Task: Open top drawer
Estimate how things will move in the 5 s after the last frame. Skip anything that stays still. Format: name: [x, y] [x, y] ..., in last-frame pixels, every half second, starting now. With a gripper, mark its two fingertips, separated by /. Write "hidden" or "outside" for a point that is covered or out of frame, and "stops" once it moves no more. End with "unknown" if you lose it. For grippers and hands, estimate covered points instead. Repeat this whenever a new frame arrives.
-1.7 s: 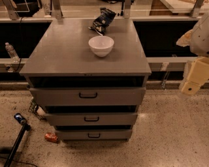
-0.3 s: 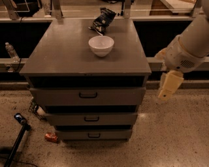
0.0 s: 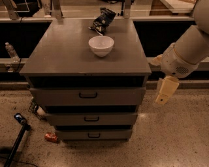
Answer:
robot gripper: [151, 63]/[156, 105] [144, 71]/[152, 114] [139, 74]/[149, 117] [135, 76]/[146, 118] [128, 80]/[139, 121] [121, 84]/[132, 124] [117, 84]/[125, 123] [113, 83]/[120, 121] [110, 83]/[117, 118] [111, 86]/[115, 112] [111, 88]/[114, 106]

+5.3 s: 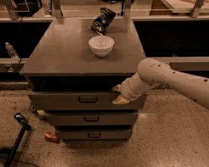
grey drawer with black handle: [88, 94] [87, 97] [87, 98] [87, 99] [87, 99] [87, 100] [87, 100] [86, 104] stops
robot gripper: [112, 90]/[112, 102] [112, 97]/[113, 105] [114, 99]/[115, 106] [114, 99]/[116, 109] [115, 99]/[124, 123] [115, 99]/[127, 131] [113, 103]/[118, 121] [116, 109]/[118, 118] [120, 104]/[120, 107] [118, 95]/[121, 109] [117, 94]/[120, 105]

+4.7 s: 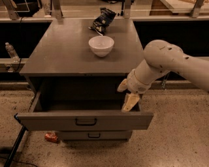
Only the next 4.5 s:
grey drawer with black handle: [86, 105] [86, 105] [86, 105] [86, 105] [86, 105] [86, 105] [86, 106] [85, 108] [85, 110] [85, 112]
robot gripper: [118, 90]/[123, 111] [117, 95]/[119, 102] [116, 99]/[117, 102] [113, 102]/[113, 104] [109, 104]/[110, 106] [108, 106]/[109, 109] [109, 110]/[110, 113] [112, 116]/[113, 119] [115, 119]/[116, 122] [117, 120]/[118, 123]

